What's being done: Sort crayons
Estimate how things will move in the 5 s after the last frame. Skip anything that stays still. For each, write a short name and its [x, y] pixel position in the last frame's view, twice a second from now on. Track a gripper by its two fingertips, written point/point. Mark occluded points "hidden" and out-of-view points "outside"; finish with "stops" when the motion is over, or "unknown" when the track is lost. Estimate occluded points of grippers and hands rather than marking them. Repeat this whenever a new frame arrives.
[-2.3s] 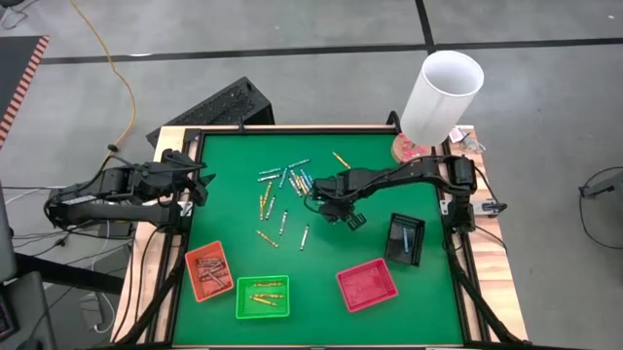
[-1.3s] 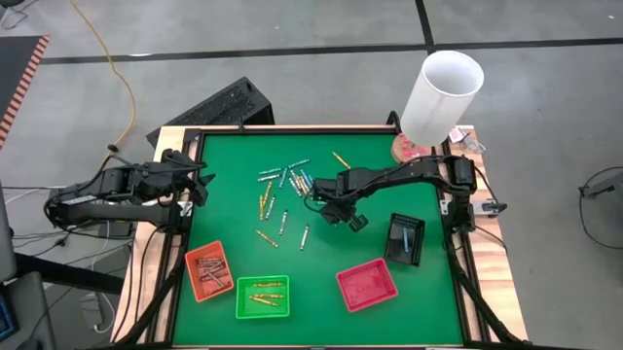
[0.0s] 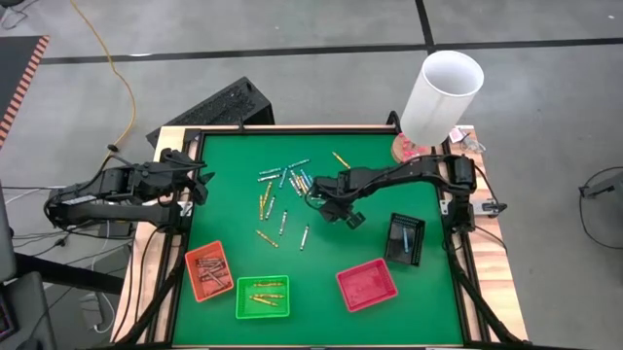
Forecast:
robot's right gripper: [335, 212]/[333, 208] [333, 209]/[330, 205] [333, 209]/[330, 206] [333, 210]/[330, 207] [333, 211]/[330, 207] [332, 211]/[330, 208] [335, 213]/[332, 210] [333, 211]/[333, 211] [327, 206]/[327, 206] [354, 232]/[354, 232] [369, 231]/[369, 231]

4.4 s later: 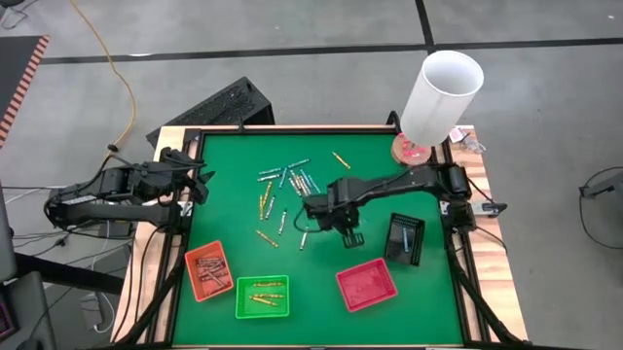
robot's right gripper: [349, 225]/[349, 225] [366, 237]/[366, 237] [387, 209]/[387, 209] [409, 222]/[409, 222] [401, 231]/[401, 231] [401, 232]/[401, 232] [399, 231]/[403, 230] [383, 226]/[387, 225] [345, 202]/[347, 198] [327, 199]/[327, 195] [319, 207]/[318, 203]

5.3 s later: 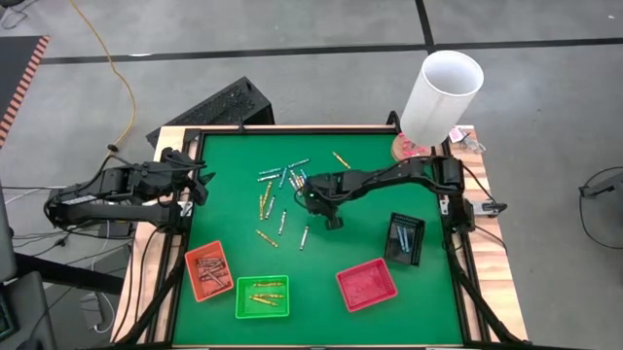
robot's right gripper: [320, 208]/[320, 204] [323, 203]/[322, 199] [324, 204]/[324, 200] [326, 208]/[325, 203] [326, 204]/[325, 194] stops

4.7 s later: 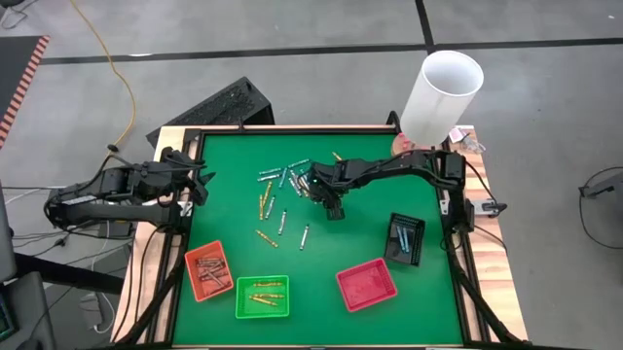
blue crayon: [326, 199] hidden hidden hidden hidden hidden hidden hidden hidden hidden [392, 242]
robot's right gripper: [325, 205]/[324, 195] [326, 203]/[325, 199] [324, 204]/[324, 204] [327, 217]/[327, 217] [353, 242]/[353, 242] [388, 224]/[388, 224] [408, 232]/[408, 232] [400, 233]/[400, 233] [399, 233]/[403, 233] [391, 232]/[396, 232] [351, 163]/[355, 160]

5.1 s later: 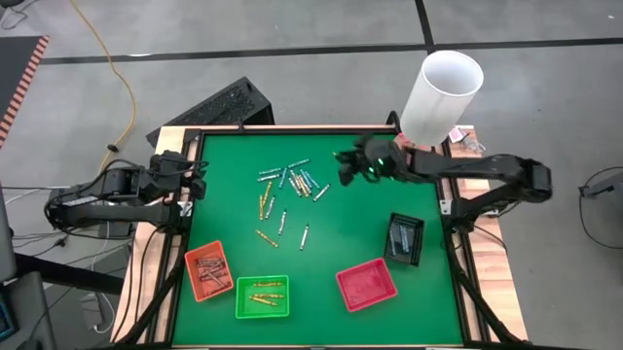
robot's right gripper: [336, 155]/[340, 153] [318, 179]/[321, 175] [311, 184]/[313, 180] [314, 183]/[317, 179] [315, 181]/[318, 177] [311, 183]/[313, 179] [312, 180]/[314, 176] [310, 180]/[313, 176] [310, 181]/[313, 177] stops

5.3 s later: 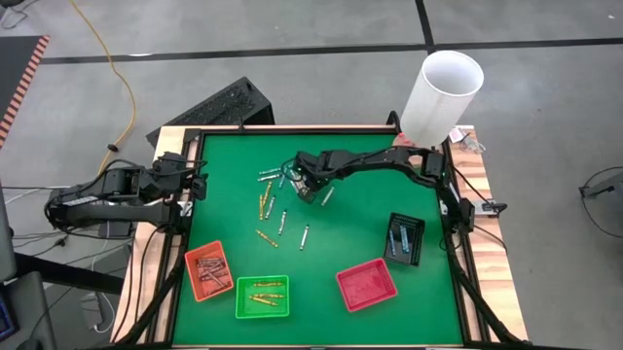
robot's left gripper: [197, 170]/[208, 176] [199, 173]/[209, 178] [199, 174]/[210, 179] [202, 172]/[213, 177] [202, 172]/[213, 176] [202, 171]/[212, 175] [204, 169]/[214, 174] [212, 160]/[221, 168] [211, 162]/[218, 170] stops
robot's right gripper: [310, 185]/[313, 181] [317, 188]/[318, 187] [321, 182]/[321, 182] [359, 183]/[359, 183] [391, 213]/[391, 213] [407, 233]/[407, 233] [401, 236]/[401, 236] [403, 235]/[403, 235] [400, 238]/[401, 238] [399, 237]/[404, 236] [386, 213]/[391, 211]

